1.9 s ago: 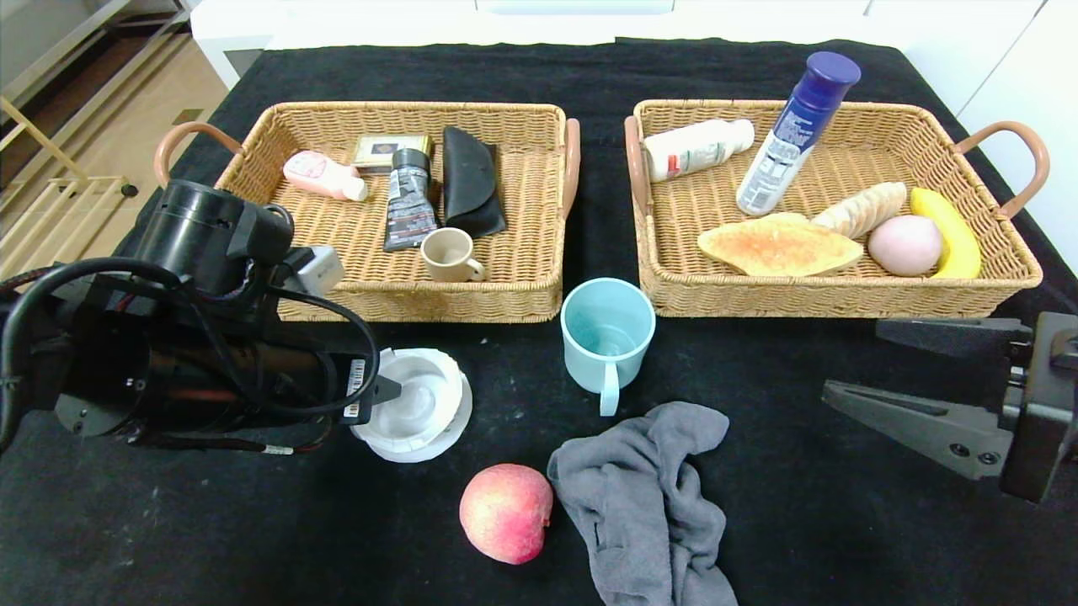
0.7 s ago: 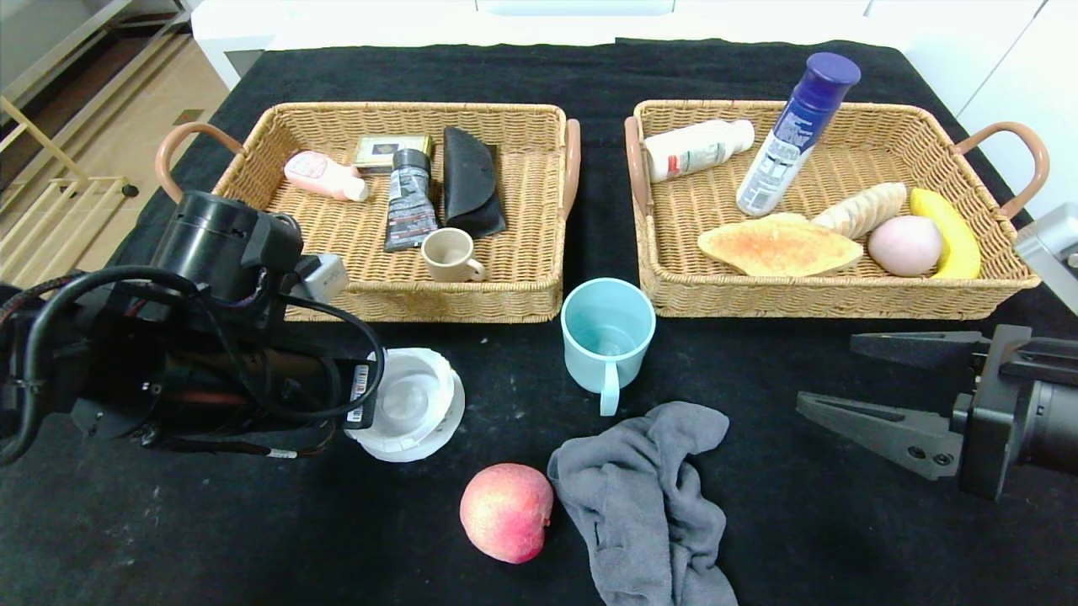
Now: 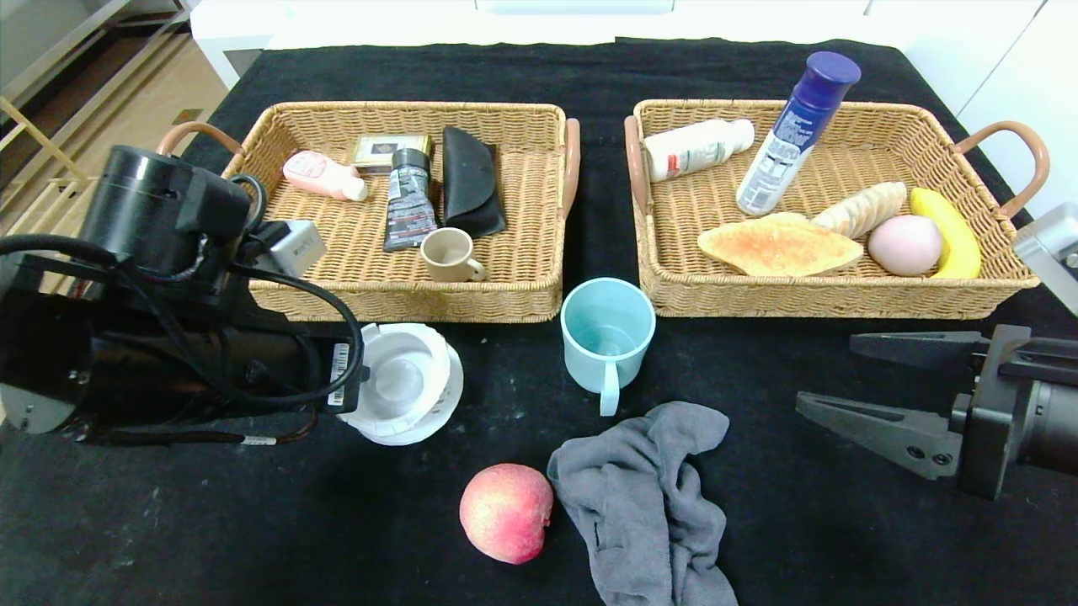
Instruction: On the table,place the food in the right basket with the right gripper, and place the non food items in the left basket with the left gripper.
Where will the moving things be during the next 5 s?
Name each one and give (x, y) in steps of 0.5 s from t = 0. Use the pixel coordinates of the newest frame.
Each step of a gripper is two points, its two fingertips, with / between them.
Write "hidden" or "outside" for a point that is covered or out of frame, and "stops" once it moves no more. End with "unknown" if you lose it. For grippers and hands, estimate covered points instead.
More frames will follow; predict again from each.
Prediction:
white bowl: (398, 384) (369, 313) (376, 194) (394, 180) (396, 200) (383, 231) (379, 240) (377, 243) (376, 246) hidden hidden
robot's left gripper: (360, 377)/(367, 377) (326, 316)/(334, 316) (334, 204)/(341, 202) (355, 179)/(361, 178) (357, 194)/(381, 189) (340, 202)/(402, 189) (344, 230)/(425, 218) (381, 292)/(474, 299) (438, 268)/(540, 282) (512, 290)/(617, 314) (531, 291)/(633, 311)

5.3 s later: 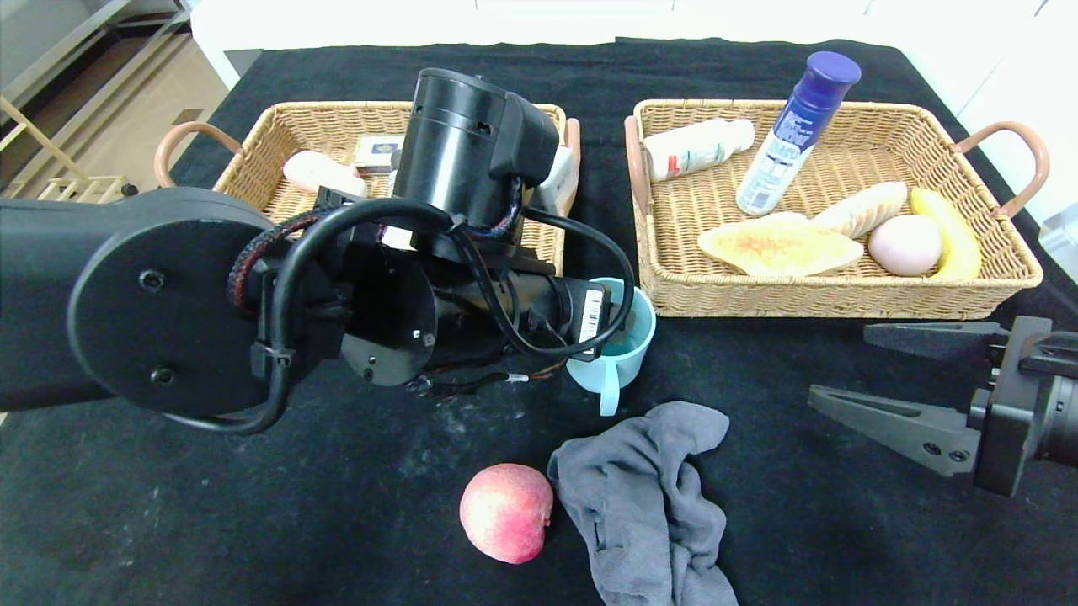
light blue mug: (606, 340) (606, 340) (606, 340) (609, 348) (606, 353) (600, 353) (567, 329) (510, 282) (482, 233) (477, 194) (490, 183)
robot's left gripper: (534, 297)/(634, 316) (538, 306)/(635, 326) (553, 315)/(623, 329) (583, 327)/(593, 329) (582, 331)/(592, 333) (576, 334)/(586, 336) (540, 310)/(550, 311) (483, 266)/(494, 267) (443, 216)/(452, 215) (445, 188)/(454, 187) (463, 171)/(472, 170)

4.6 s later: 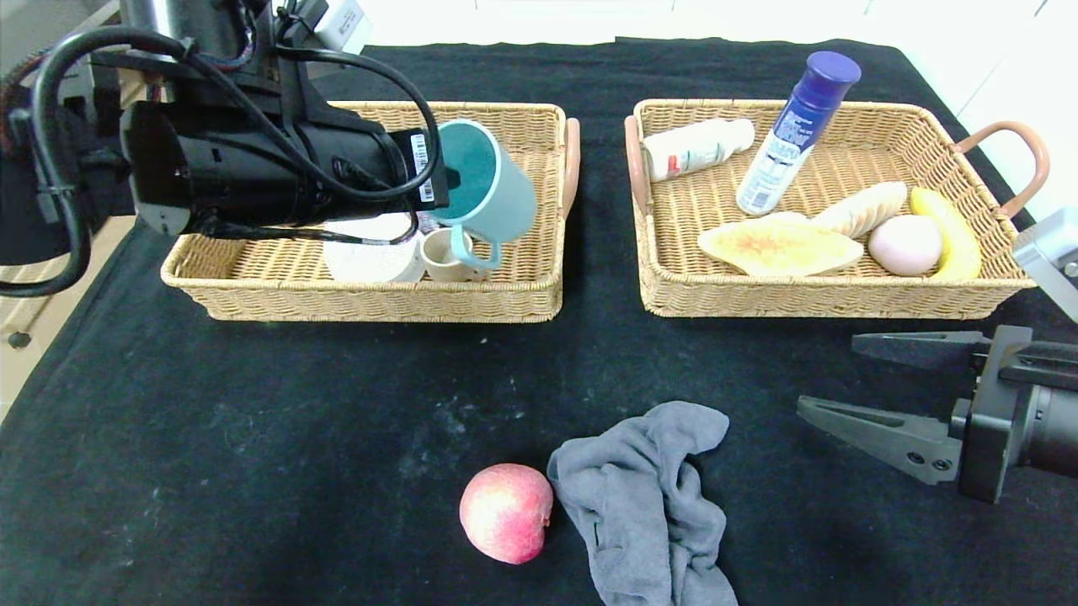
light blue mug: (480, 189) (493, 182) (519, 205) (514, 210) stops
robot's left gripper: (450, 182)/(458, 181) (466, 170)/(474, 169) (462, 176)/(491, 173) (441, 182)/(505, 176) (424, 219)/(511, 221) (412, 348)/(511, 383) (440, 421)/(538, 482) (462, 453)/(555, 525) (471, 471)/(561, 546) (477, 478)/(565, 551) (474, 479)/(561, 549)

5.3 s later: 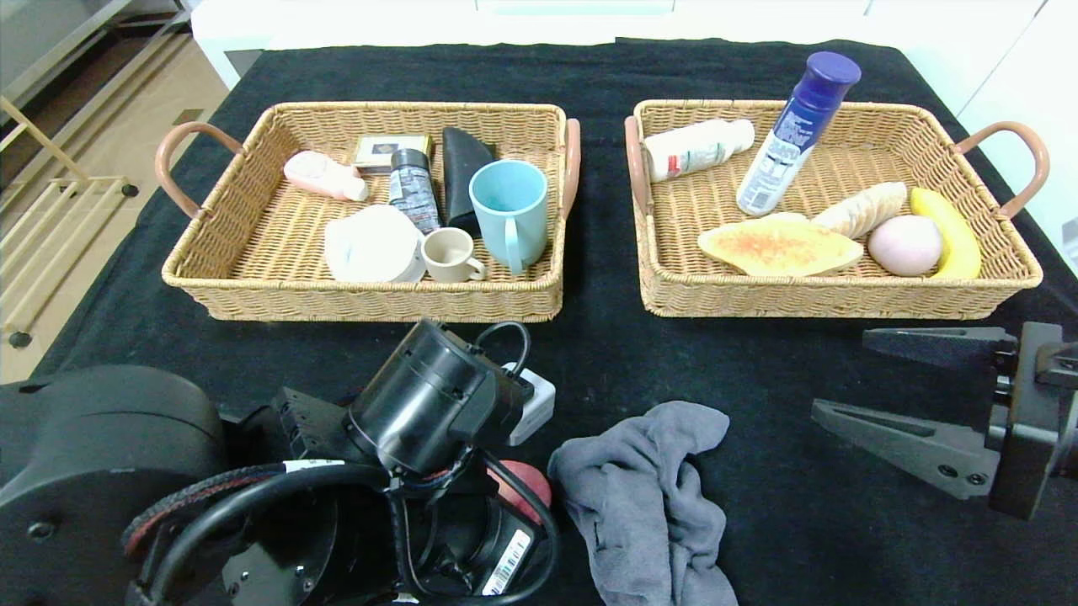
red peach: (505, 510) (505, 510) (503, 475) (560, 411) (656, 339) (716, 360) (742, 383) (752, 391) (758, 401) stops
robot's left gripper: (487, 490)/(548, 538) (488, 492)/(546, 538) (484, 482)/(544, 529) (521, 388)/(590, 427) (641, 319)/(717, 346) (705, 365)/(778, 397) (723, 379)/(792, 410) (734, 388)/(801, 420) (724, 389)/(810, 430) (712, 372)/(810, 417) (666, 354)/(766, 410)
robot's right gripper: (825, 420)/(866, 347) (825, 420)/(866, 347) (831, 421)/(871, 345) (885, 407)/(919, 326) (945, 354)/(979, 282) (1014, 351)/(1037, 269) (1021, 366)/(1044, 273) (1005, 381)/(1028, 285) (991, 384)/(1016, 290) (1020, 382)/(1037, 281) (1025, 383)/(1040, 282)

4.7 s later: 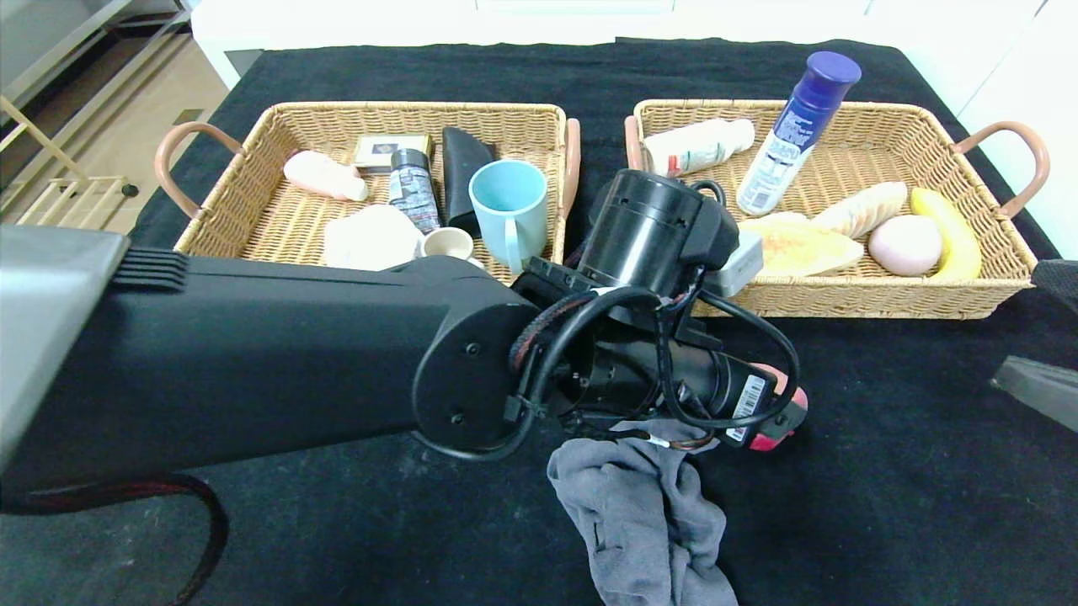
grey cloth: (645, 507) (645, 507) (645, 507) (645, 507) (645, 507) (645, 507) (647, 508) (649, 511) (649, 513) (636, 497) (608, 461)
robot's left gripper: (703, 368)/(805, 415) (633, 346)/(729, 406) (585, 355)/(677, 427) (562, 408)/(646, 504) (570, 419)/(652, 516) (584, 448)/(660, 550) (602, 466)/(672, 559) (621, 495)/(650, 536) (631, 512)/(638, 522) (631, 511)/(639, 521) (631, 488)/(640, 499)
robot's right gripper: (1024, 383)/(1040, 281) (1017, 386)/(1034, 285) (1007, 391)/(1024, 289) (986, 400)/(1006, 299) (996, 382)/(1018, 286) (1026, 383)/(1041, 281) (1017, 388)/(1034, 286) (1011, 393)/(1028, 290) (1004, 396)/(1021, 293) (1002, 398)/(1019, 294) (1023, 370)/(1044, 274)

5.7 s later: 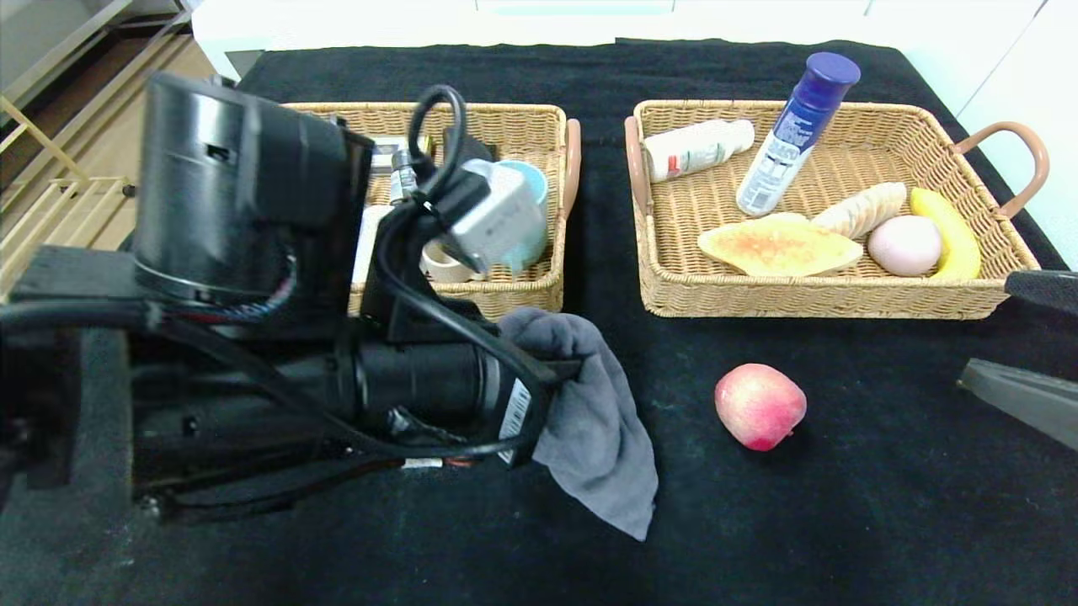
grey cloth: (571, 414) (478, 297) (410, 207) (393, 181) (404, 206) (404, 232) (406, 237) (409, 239) (403, 235) (392, 230) (384, 227)
robot's left gripper: (566, 355)/(577, 362) (453, 221)/(464, 223) (371, 124)/(382, 124) (364, 98)/(374, 98) (379, 159)/(388, 159) (393, 209)/(401, 210) (380, 222)/(427, 225) (368, 217)/(434, 221) (354, 198)/(431, 202) (332, 178)/(418, 183) (302, 186)/(395, 195)
robot's right gripper: (983, 384)/(1010, 291) (953, 401)/(982, 306) (942, 406)/(973, 311) (932, 408)/(964, 315) (931, 408)/(963, 315) (931, 408)/(963, 316) (931, 408)/(963, 315) (933, 408)/(965, 315) (932, 413)/(962, 317) stops

